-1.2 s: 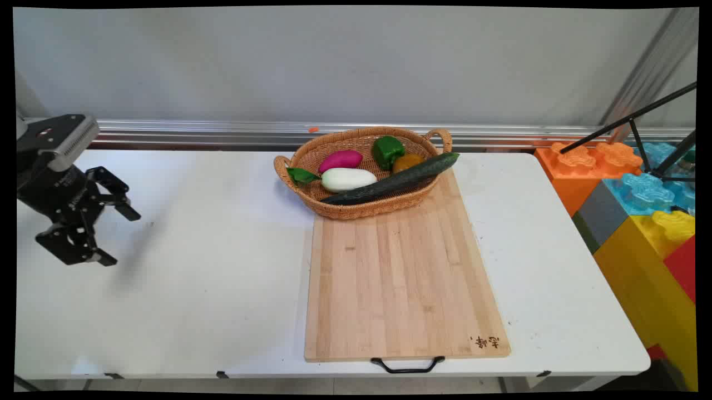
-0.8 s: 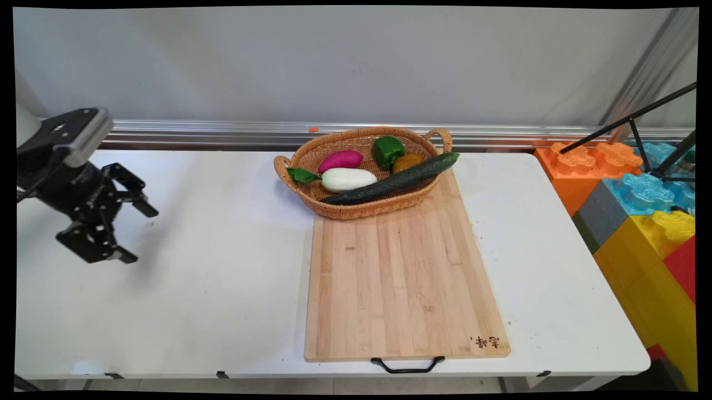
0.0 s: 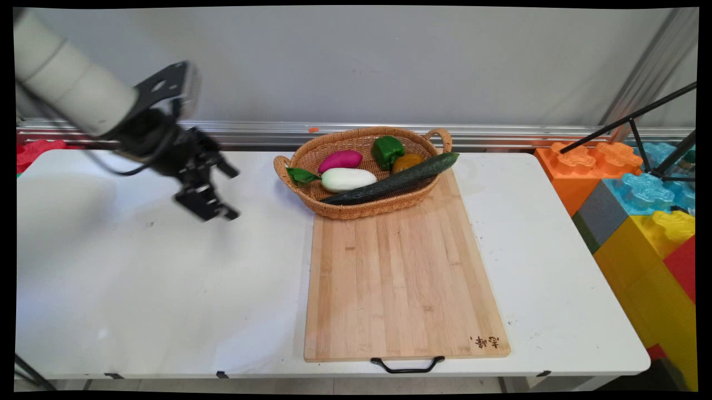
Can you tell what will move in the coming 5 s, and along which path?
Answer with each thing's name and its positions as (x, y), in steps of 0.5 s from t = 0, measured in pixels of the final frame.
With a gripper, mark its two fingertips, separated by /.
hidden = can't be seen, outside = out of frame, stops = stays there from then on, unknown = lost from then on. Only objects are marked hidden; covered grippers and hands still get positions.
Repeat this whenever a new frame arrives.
black two-finger gripper: (236, 216)/(237, 173) (287, 187)/(285, 152) (336, 159)/(329, 134) (362, 146)/(352, 130) (377, 146)/(368, 133) (388, 148)/(372, 136) (399, 150)/(376, 140) (403, 145)/(372, 139) (406, 141)/(370, 140) stops

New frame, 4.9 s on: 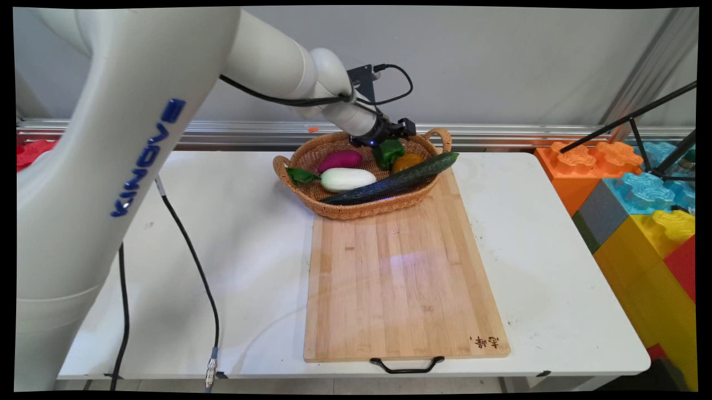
green bell pepper: (388, 152) (388, 152) (385, 154) (381, 157) (384, 151) (399, 128) (407, 143) (418, 176) (420, 221) (416, 249) (414, 259)
black two-finger gripper: (407, 138)/(368, 144) (406, 139)/(368, 145) (401, 143)/(368, 150) (396, 147)/(367, 154) (399, 141)/(371, 146) (417, 117)/(387, 119) (426, 135)/(399, 133) (436, 174)/(414, 165) (432, 227)/(421, 208) (422, 261)/(421, 236) (418, 276)/(419, 247)

